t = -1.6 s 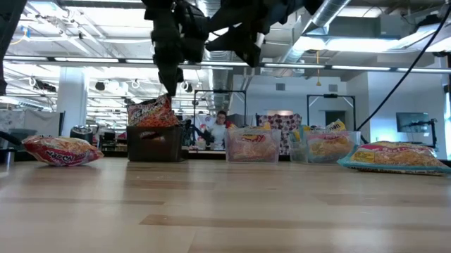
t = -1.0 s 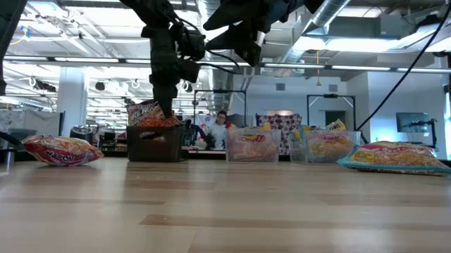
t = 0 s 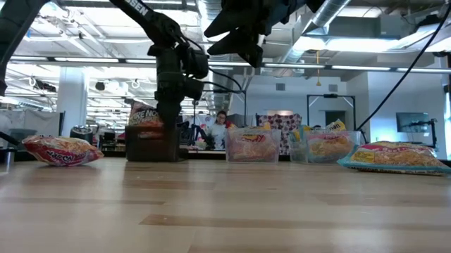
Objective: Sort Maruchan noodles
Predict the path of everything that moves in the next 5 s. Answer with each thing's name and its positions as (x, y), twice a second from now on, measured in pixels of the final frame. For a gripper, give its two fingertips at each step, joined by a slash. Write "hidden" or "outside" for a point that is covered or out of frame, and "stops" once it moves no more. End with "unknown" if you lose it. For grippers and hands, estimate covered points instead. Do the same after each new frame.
robot's left gripper: (171, 131)/(171, 128) (178, 113)/(178, 108) (164, 115)/(164, 112) (167, 124)/(167, 121) (173, 101)/(173, 97) (177, 49)/(176, 41) (158, 26)/(155, 17) (135, 27)/(132, 16) (126, 33)/(122, 23) stops
robot's right gripper: (205, 33)/(208, 52) (205, 33)/(208, 52) (207, 35)/(210, 54) (207, 35)/(210, 54) (214, 43)/(217, 61) (252, 81)/(256, 95) (326, 114)/(325, 119) (399, 139)/(396, 136) (404, 102)/(408, 103) (391, 94)/(396, 98) (393, 116)/(396, 120)

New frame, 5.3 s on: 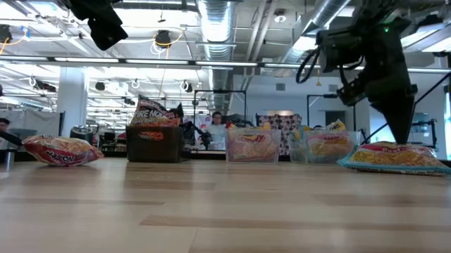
blue and yellow Maruchan packet: (395, 158) (398, 159) (395, 157) (371, 137) (347, 117) (327, 104) (327, 121) (329, 126) stops
robot's right gripper: (404, 142)/(406, 141) (403, 170)/(404, 165) (395, 159)/(395, 159) (375, 131)/(375, 131) (340, 96)/(340, 96) (330, 100)/(330, 100) (331, 119)/(331, 119) (334, 127)/(333, 126) (329, 119)/(329, 115) (327, 116)/(328, 115) (320, 116)/(322, 118)

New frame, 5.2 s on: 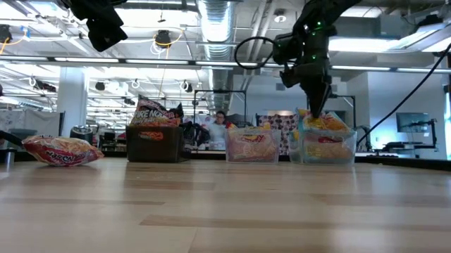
robot's left gripper: (125, 36)/(122, 25) (126, 36)/(122, 25) (125, 36)/(122, 25) (125, 36)/(122, 25) (125, 36)/(122, 25) (125, 43)/(124, 33) (124, 56)/(122, 47) (107, 59)/(109, 45) (84, 74)/(87, 63) (68, 97)/(71, 90) (60, 131)/(66, 129)
robot's right gripper: (315, 117)/(317, 118) (317, 122)/(320, 123) (318, 130)/(322, 131) (321, 141)/(325, 141) (311, 134)/(315, 134) (302, 117)/(306, 118) (300, 112)/(303, 113) (297, 82)/(301, 85) (298, 69)/(302, 72) (300, 67)/(303, 70) (301, 65)/(304, 68)

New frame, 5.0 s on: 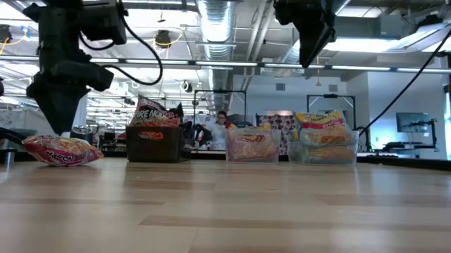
red Maruchan packet: (62, 151) (58, 153) (61, 153) (74, 153) (127, 121) (176, 89) (198, 75) (223, 86) (235, 96) (242, 99) (244, 107)
robot's left gripper: (60, 131)/(66, 129) (50, 148)/(56, 148) (54, 149)/(56, 149) (67, 147)/(67, 147) (118, 120)/(118, 120) (169, 88)/(169, 88) (188, 68)/(188, 68) (216, 82)/(216, 82) (231, 90)/(231, 90) (233, 91)/(233, 91) (239, 101)/(239, 101)
robot's right gripper: (301, 65)/(304, 68) (301, 65)/(304, 68) (298, 65)/(301, 68) (298, 65)/(301, 68) (297, 64)/(301, 68) (287, 62)/(290, 65) (274, 61)/(278, 63) (270, 61)/(275, 62) (270, 61)/(275, 62) (267, 58)/(272, 60) (263, 56)/(269, 58)

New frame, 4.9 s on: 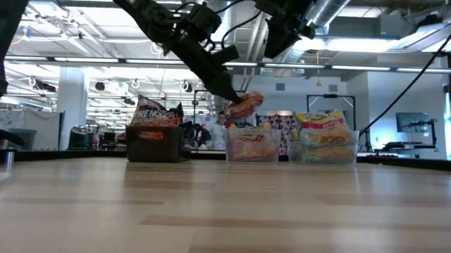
red Maruchan packet: (244, 105) (246, 112) (246, 113) (248, 122) (250, 130) (250, 131) (250, 132) (250, 135) stops
robot's left gripper: (238, 100)/(238, 100) (240, 106)/(240, 106) (241, 104)/(241, 104) (236, 105)/(238, 106) (216, 80)/(217, 80) (180, 54)/(181, 51) (161, 49)/(160, 45) (161, 49)/(160, 44) (161, 49)/(160, 44) (159, 46)/(158, 42) (131, 45)/(130, 39)
robot's right gripper: (264, 57)/(269, 59) (263, 56)/(268, 58) (263, 56)/(268, 58) (263, 56)/(268, 58) (262, 61)/(267, 64) (248, 77)/(252, 80) (236, 113)/(242, 115) (243, 125)/(249, 127) (243, 136)/(249, 138) (239, 124)/(245, 125) (232, 83)/(237, 86)

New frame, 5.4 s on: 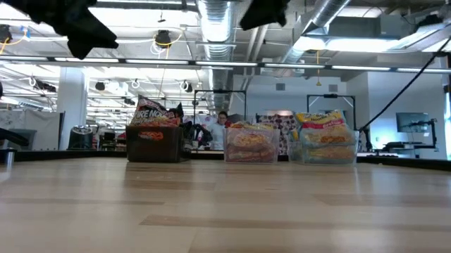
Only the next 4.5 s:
robot's left gripper: (119, 45)/(118, 39) (106, 43)/(103, 37) (108, 54)/(104, 48) (116, 70)/(113, 66) (115, 78)/(112, 74) (111, 88)/(108, 86) (112, 89)/(109, 87) (121, 74)/(117, 71) stops
robot's right gripper: (237, 27)/(240, 31) (271, 27)/(273, 32) (300, 46)/(300, 51) (320, 64)/(319, 69) (334, 70)/(332, 76) (341, 66)/(339, 70) (347, 73)/(345, 78) stops

